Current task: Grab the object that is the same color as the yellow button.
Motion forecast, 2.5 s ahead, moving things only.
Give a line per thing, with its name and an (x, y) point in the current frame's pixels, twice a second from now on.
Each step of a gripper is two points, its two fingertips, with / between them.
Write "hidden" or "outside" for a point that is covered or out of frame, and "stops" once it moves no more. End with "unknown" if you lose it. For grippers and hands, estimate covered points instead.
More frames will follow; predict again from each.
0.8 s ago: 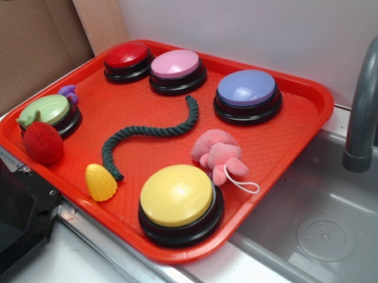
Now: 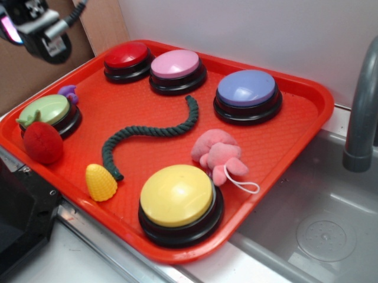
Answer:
yellow toy corn: (100, 183) (100, 183) (100, 183) (100, 184) (96, 162) (93, 141)
robot's right gripper: (30, 40)/(59, 51) (68, 101)/(100, 116) (85, 147)/(119, 165) (98, 177)/(131, 197) (99, 179)/(123, 192) (93, 126)/(119, 131)

